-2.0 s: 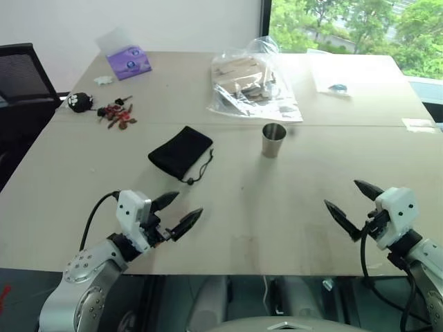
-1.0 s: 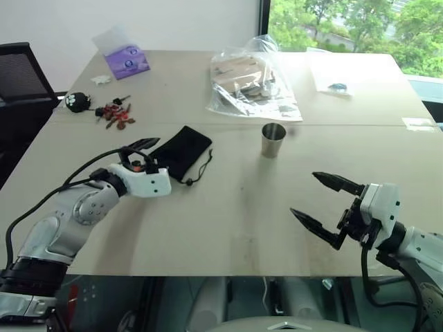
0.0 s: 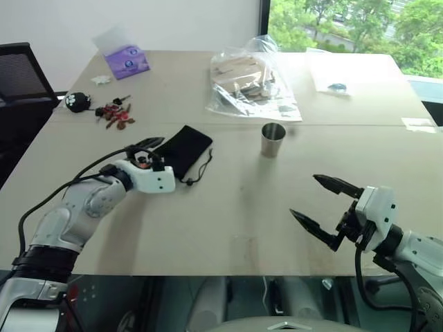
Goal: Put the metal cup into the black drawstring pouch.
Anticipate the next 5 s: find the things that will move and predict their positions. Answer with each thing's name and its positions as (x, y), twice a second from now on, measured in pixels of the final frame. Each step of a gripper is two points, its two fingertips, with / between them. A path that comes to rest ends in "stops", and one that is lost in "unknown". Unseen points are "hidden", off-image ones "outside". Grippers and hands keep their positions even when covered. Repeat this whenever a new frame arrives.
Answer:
black drawstring pouch: (181, 152) (190, 151) (207, 151) (206, 150) (205, 149) (221, 149) (244, 148) (242, 152) (242, 147) (230, 148) (231, 135)
metal cup: (273, 140) (273, 140) (270, 138) (270, 138) (271, 138) (272, 142) (273, 164) (271, 153) (262, 162) (251, 166) (240, 149)
left gripper: (165, 138)/(171, 167) (179, 152)/(187, 170) (210, 159)/(210, 163) (209, 160)/(209, 164) (206, 158)/(207, 162) (223, 153)/(223, 157) (248, 146)/(248, 149) (255, 149)/(255, 152) (248, 146)/(246, 150) (247, 150)/(246, 154) (248, 145)/(247, 148)
right gripper: (289, 209)/(313, 176) (295, 183)/(324, 156) (295, 133)/(320, 114) (274, 127)/(282, 119) (273, 128)/(277, 124) (276, 138)/(280, 134) (283, 161)/(287, 158) (282, 153)/(286, 151) (274, 166)/(278, 162) (259, 169)/(263, 166) (247, 154)/(251, 150)

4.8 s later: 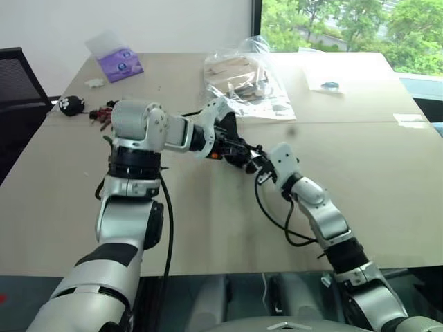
black drawstring pouch: (232, 140) (230, 125) (228, 125) (225, 127) (222, 130) (219, 134) (209, 143) (197, 158) stops
metal cup: (243, 156) (235, 135) hidden hidden hidden (224, 137) (214, 147) (202, 162) stops
left gripper: (248, 147)/(247, 151) (247, 139)/(247, 143) (245, 138)/(245, 142) (238, 133)/(238, 137) (229, 127)/(229, 131) (220, 121)/(221, 124) (206, 131)/(206, 134) (195, 145)/(196, 149) stops
right gripper: (250, 160)/(254, 157) (241, 140)/(245, 136) (233, 137)/(239, 132) (235, 140)/(244, 132) (243, 148)/(258, 133) (251, 155)/(271, 135) (238, 146)/(254, 132) (230, 138)/(233, 134) (250, 125)/(253, 122) (233, 148)/(241, 138) (219, 156)/(229, 145)

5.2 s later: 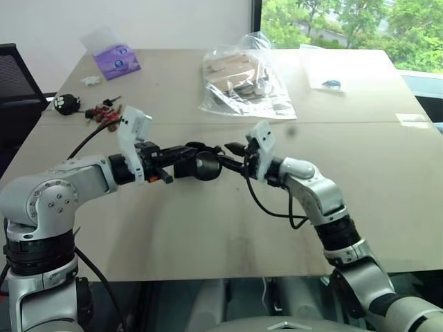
black drawstring pouch: (198, 161) (197, 158) (217, 152) (237, 140) (244, 141) (251, 141) (253, 142) (258, 145) (241, 151) (245, 148) (246, 146)
left gripper: (197, 148)/(197, 151) (195, 147)/(196, 150) (197, 137)/(206, 140) (198, 122)/(215, 125) (218, 108)/(236, 115) (237, 93)/(258, 104) (255, 89)/(272, 98) (263, 100)/(267, 103) (249, 125)/(255, 131) (257, 126)/(271, 140) (204, 144)/(226, 160)
right gripper: (215, 156)/(224, 145) (217, 145)/(219, 143) (233, 119)/(235, 115) (248, 89)/(250, 84) (250, 87)/(252, 82) (252, 85)/(254, 80) (253, 84)/(255, 79) (268, 84)/(270, 79) (307, 95)/(312, 88) (331, 164)/(348, 149) (346, 195)/(374, 176)

